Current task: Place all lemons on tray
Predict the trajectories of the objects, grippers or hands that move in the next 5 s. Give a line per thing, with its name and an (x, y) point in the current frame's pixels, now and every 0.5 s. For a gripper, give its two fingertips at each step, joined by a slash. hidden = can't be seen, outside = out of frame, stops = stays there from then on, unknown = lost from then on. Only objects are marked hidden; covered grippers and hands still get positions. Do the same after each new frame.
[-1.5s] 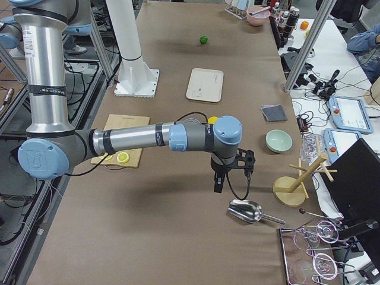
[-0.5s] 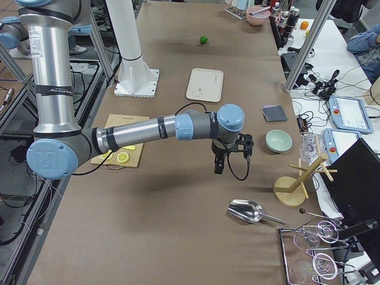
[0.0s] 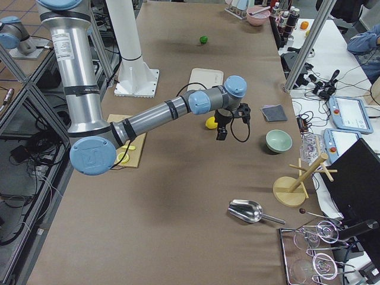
yellow lemon: (213, 123) (213, 123) (213, 123) (213, 123) (213, 123) (214, 120) (216, 113) (216, 106) (212, 99) (209, 93) (209, 93)
right gripper: (220, 140)/(222, 137) (223, 133)/(223, 130) (225, 126)/(225, 122) (225, 125)/(223, 121) (223, 127)/(219, 122) (221, 125)/(217, 120) (223, 118)/(219, 113) (222, 110)/(218, 105) (218, 101)/(215, 96) (215, 94)/(212, 89) (220, 107)/(217, 102)
left gripper: outside outside (218, 21)/(220, 19) (216, 26)/(217, 24) (212, 32)/(211, 28) (211, 34)/(206, 28) (211, 36)/(206, 30) (211, 38)/(205, 33) (209, 39)/(203, 35) stops

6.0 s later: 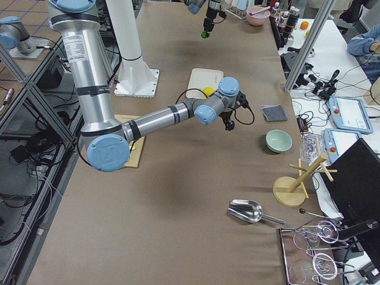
green lime: (205, 34) (206, 40) (207, 46) (202, 61) (202, 68) (204, 72) (205, 75) (205, 78) (206, 80) (205, 76) (204, 72)
right gripper: (230, 131)/(228, 126) (227, 154)/(226, 150) (223, 178)/(224, 173) (219, 196)/(221, 191) (218, 201)/(219, 196) (218, 201)/(219, 197) (218, 201)/(219, 197) (217, 201)/(218, 197) (216, 201)/(218, 197) (214, 203)/(216, 198) (212, 204)/(214, 199)
left gripper: (208, 36)/(204, 33) (207, 42)/(206, 38) (205, 48)/(208, 45) (200, 63)/(205, 59) (200, 70)/(205, 66) (202, 74)/(206, 71) (205, 60)/(208, 56) (210, 42)/(209, 39) (213, 27)/(210, 24) outside outside

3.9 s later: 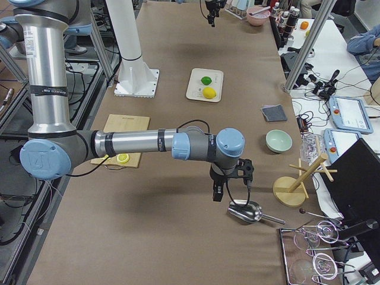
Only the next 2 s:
green lime: (206, 81) (205, 77) (204, 73) stops

